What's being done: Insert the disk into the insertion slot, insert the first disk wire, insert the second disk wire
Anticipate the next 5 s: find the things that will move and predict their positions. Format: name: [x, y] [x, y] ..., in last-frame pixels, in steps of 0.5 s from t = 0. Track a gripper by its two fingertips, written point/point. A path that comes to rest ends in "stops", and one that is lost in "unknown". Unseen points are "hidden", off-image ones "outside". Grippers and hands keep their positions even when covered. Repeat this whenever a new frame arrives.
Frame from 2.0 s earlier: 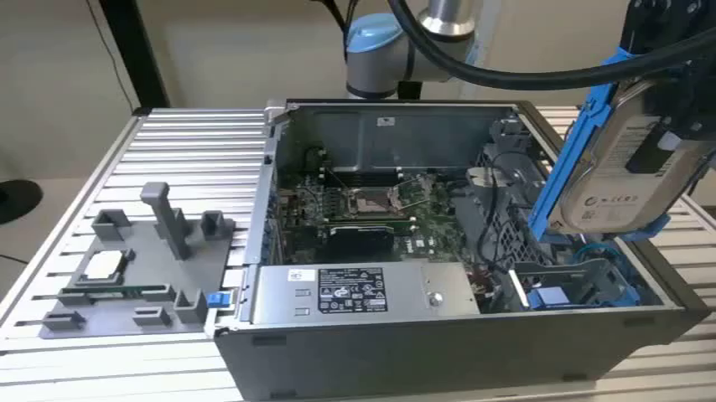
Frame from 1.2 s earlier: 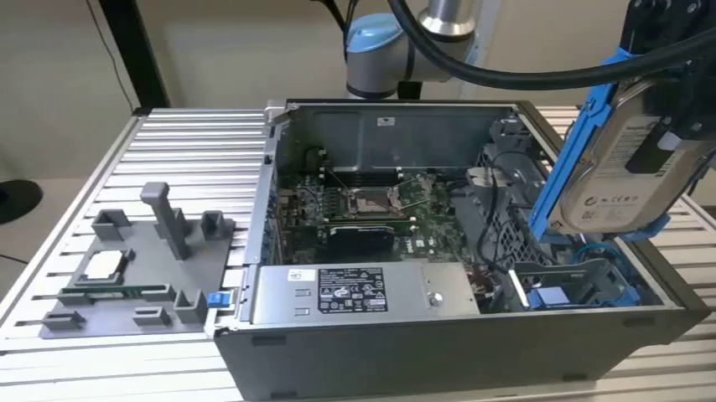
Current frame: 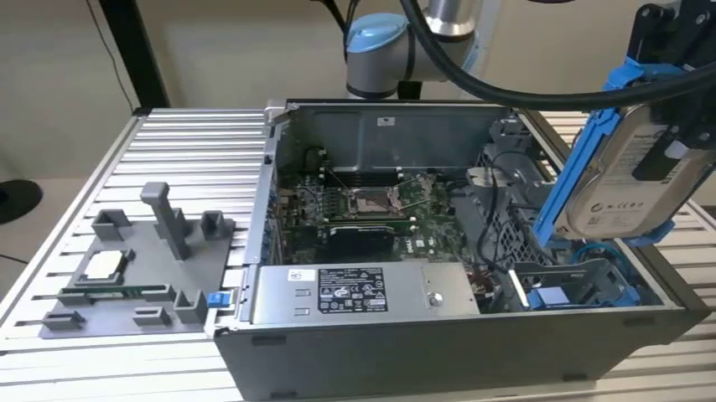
hard disk in blue caddy: [635, 162] [638, 165] [638, 165] [638, 165] [638, 164] [638, 163] [639, 162] [639, 161] [635, 169] [634, 178] [630, 188]
gripper: [633, 166]/[633, 166] [637, 169]/[637, 169] [637, 170]/[637, 170] [637, 170]/[637, 170] [637, 169]/[637, 169] [631, 164]/[631, 164] [633, 163]/[633, 163] [639, 165]/[639, 165] [634, 172]/[634, 172] [633, 181]/[633, 181] [630, 191]/[630, 191]

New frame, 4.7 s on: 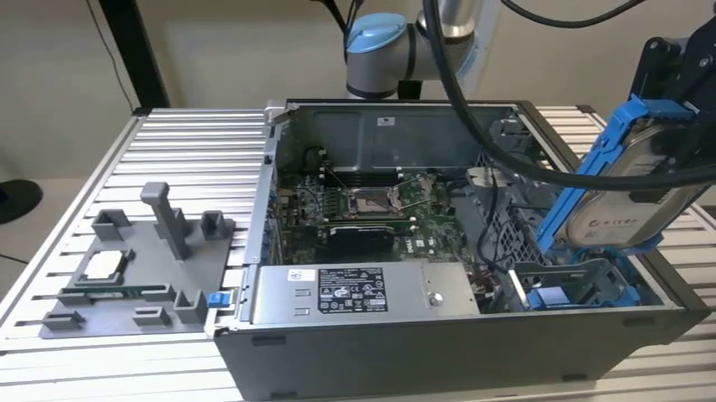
hard disk in blue caddy: [633, 182] [628, 192] [623, 200] [619, 207] [617, 209] [615, 212] [612, 217] [608, 223] [605, 228] [603, 232] [601, 235]
gripper: [633, 186]/[633, 186] [628, 194]/[628, 194] [622, 203]/[622, 203] [617, 210]/[617, 210] [614, 214]/[614, 214] [614, 214]/[614, 214] [611, 219]/[611, 219] [608, 224]/[608, 224] [605, 228]/[605, 228] [603, 232]/[603, 232] [601, 235]/[601, 235]

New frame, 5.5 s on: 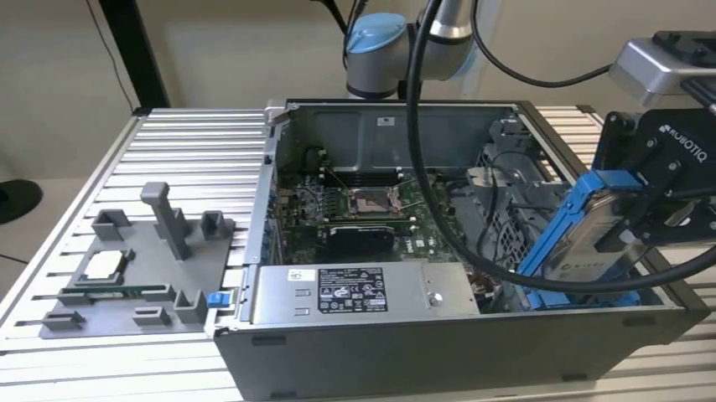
hard disk in blue caddy: [599, 238] [595, 243] [592, 247] [588, 252] [583, 258] [575, 266] [567, 275] [558, 292] [554, 301] stops
gripper: [599, 237]/[599, 237] [595, 242]/[595, 242] [590, 248]/[590, 248] [586, 254]/[586, 254] [586, 254]/[586, 254] [573, 216]/[617, 284] [576, 206]/[626, 280] [576, 205]/[626, 280] [578, 202]/[629, 276] [571, 196]/[620, 270] [564, 189]/[611, 259]

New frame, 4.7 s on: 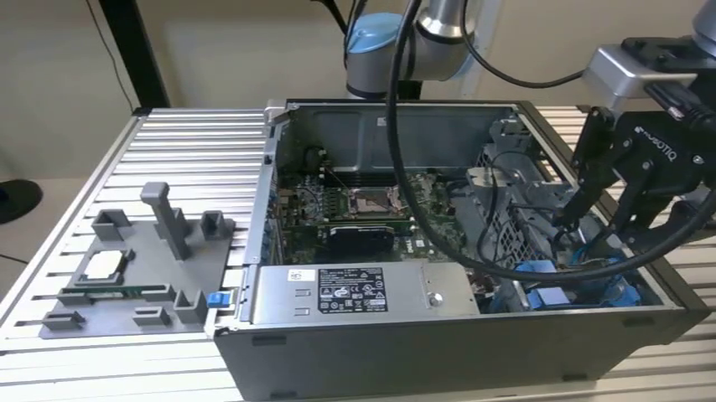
gripper: [568, 193]/[616, 266] [561, 185]/[606, 254] [554, 177]/[597, 242] [555, 179]/[598, 243] [549, 183]/[592, 245] [545, 180]/[587, 241] stops

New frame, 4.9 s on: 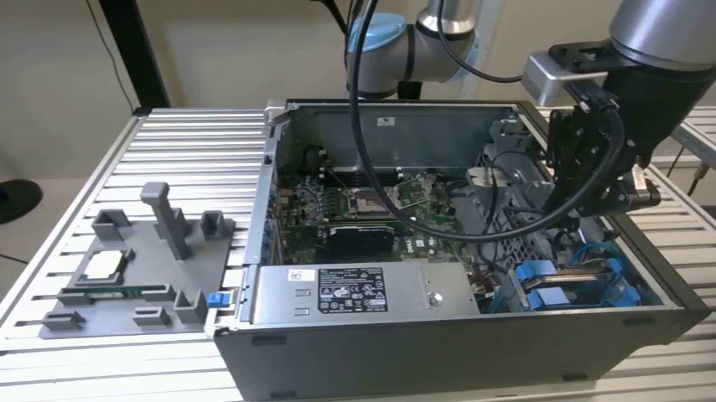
black disk wire: [537, 212] [537, 211] [537, 211] [541, 211] [544, 211] [545, 211] [545, 211] [545, 211] [547, 212] [550, 216] [554, 219]
gripper: [543, 181]/[583, 242] [556, 216]/[556, 216] [556, 217]/[556, 217] [560, 217]/[560, 217] [568, 218]/[568, 218] [569, 218]/[569, 218] [569, 218]/[569, 218] [569, 218]/[569, 218] [573, 219]/[573, 219] [581, 226]/[581, 226] [590, 238]/[590, 238]

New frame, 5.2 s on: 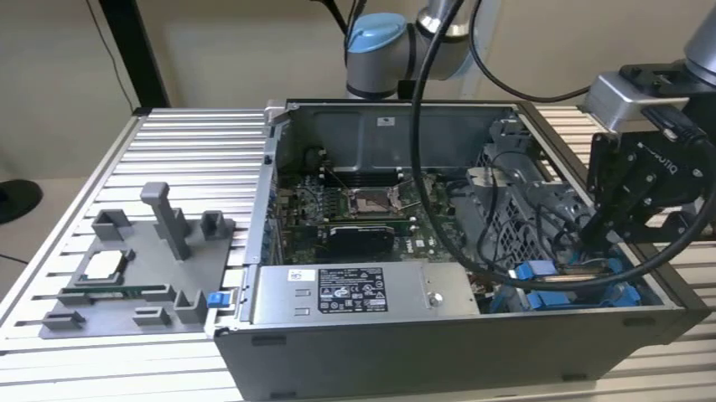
gripper: [593, 242]/[593, 242] [595, 245]/[595, 245] [595, 245]/[595, 245] [596, 246]/[596, 246] [601, 249]/[601, 249] [602, 252]/[602, 252] [599, 256]/[599, 256] stops

